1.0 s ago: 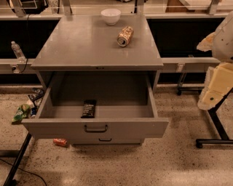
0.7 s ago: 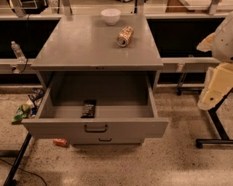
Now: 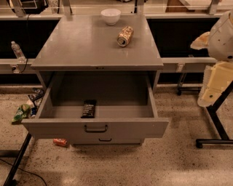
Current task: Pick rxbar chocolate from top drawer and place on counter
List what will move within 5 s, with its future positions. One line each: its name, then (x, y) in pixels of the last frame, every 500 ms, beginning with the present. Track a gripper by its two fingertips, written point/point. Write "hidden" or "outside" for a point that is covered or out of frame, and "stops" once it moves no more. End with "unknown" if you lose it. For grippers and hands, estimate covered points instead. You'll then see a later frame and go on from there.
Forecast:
robot gripper: (191, 46)/(201, 105) (166, 50)/(191, 99) (149, 59)/(180, 100) (134, 66)/(169, 102) (112, 69)/(155, 100) (85, 82)/(130, 102) (71, 88)/(115, 102) (66, 90)/(108, 102) (66, 94)/(106, 101) (66, 99)/(104, 103) (66, 102)/(101, 105)

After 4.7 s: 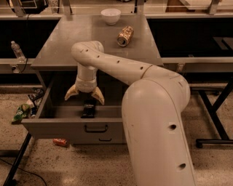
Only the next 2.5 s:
black rxbar chocolate bar: (89, 109) (89, 109) (89, 109) (89, 110) (97, 110) (98, 110)
robot gripper: (66, 100)/(103, 104) (67, 103)/(101, 106) (72, 108)/(97, 109) (74, 111)/(94, 112) (67, 106)/(102, 111) (71, 106)/(98, 112)

